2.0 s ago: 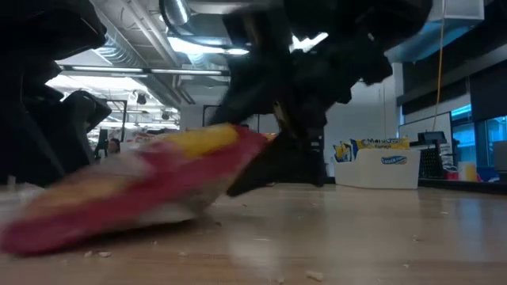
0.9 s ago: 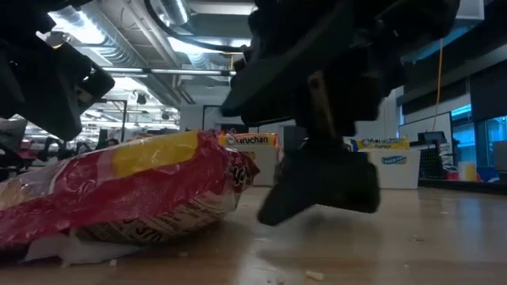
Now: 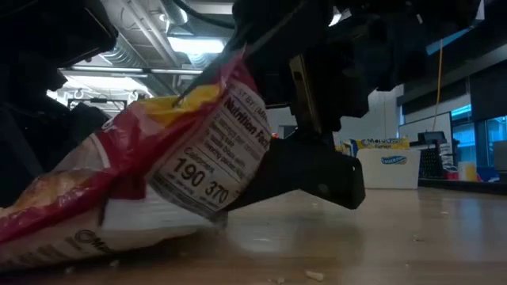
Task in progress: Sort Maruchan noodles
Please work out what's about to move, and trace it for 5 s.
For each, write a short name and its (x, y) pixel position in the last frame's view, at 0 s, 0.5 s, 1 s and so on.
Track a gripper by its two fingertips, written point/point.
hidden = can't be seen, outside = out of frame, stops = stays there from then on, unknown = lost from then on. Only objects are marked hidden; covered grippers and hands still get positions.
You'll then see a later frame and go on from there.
red roast beef Maruchan noodle packet: (133, 177) (154, 170) (184, 178) (205, 176) (218, 162) (202, 97) (194, 93) (194, 89) (189, 105) (185, 120) (188, 57)
robot's left gripper: (97, 215)/(42, 215) (124, 206)/(85, 203) (130, 172)/(93, 162) (137, 91)/(108, 62) (187, 88)/(169, 42) (205, 82)/(180, 12) (203, 83)/(181, 35) (198, 68)/(188, 49) (195, 65)/(185, 48) (195, 61)/(189, 50) (206, 40)/(201, 30)
robot's right gripper: (180, 112)/(220, 197) (168, 106)/(205, 176) (189, 147)/(203, 172) (196, 148)/(207, 169) (206, 127)/(214, 145) (196, 74)/(202, 89) (194, 67)/(199, 82) (188, 56)/(196, 78) (259, 38)/(259, 60) (343, 66)/(336, 75) (405, 102)/(396, 114)

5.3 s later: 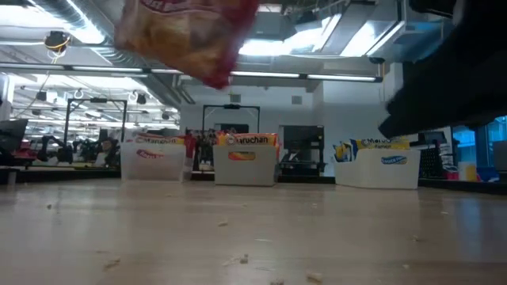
red roast beef Maruchan noodle packet: (190, 20) (180, 52) (171, 84) (166, 108) (160, 125) (157, 147) (153, 151) stops
robot's left gripper: outside (183, 20)/(183, 17) (174, 65)/(175, 64) (169, 88)/(170, 87) (165, 108)/(166, 107) (164, 131)/(165, 130) (150, 144)/(155, 143) (177, 79)/(178, 68) (183, 46)/(179, 35) (163, 41)/(162, 40) (150, 46)/(150, 45)
robot's right gripper: (393, 115)/(388, 132) (372, 109)/(372, 126) (375, 118)/(375, 133) (373, 128)/(374, 140) (374, 155)/(376, 164) (378, 158)/(378, 167) (377, 156)/(377, 166) (376, 157)/(375, 166) (332, 120)/(331, 122) (377, 42)/(374, 46) (377, 59)/(374, 62)

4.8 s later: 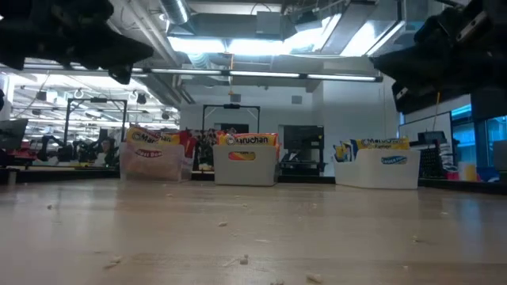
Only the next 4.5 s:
robot's left gripper: (153, 51)/(153, 51) (149, 62)/(148, 61) (136, 65)/(135, 64) (132, 67)/(131, 67) stops
robot's right gripper: (377, 59)/(375, 62) (379, 52)/(377, 55) (383, 63)/(381, 66) (391, 94)/(390, 96) stops

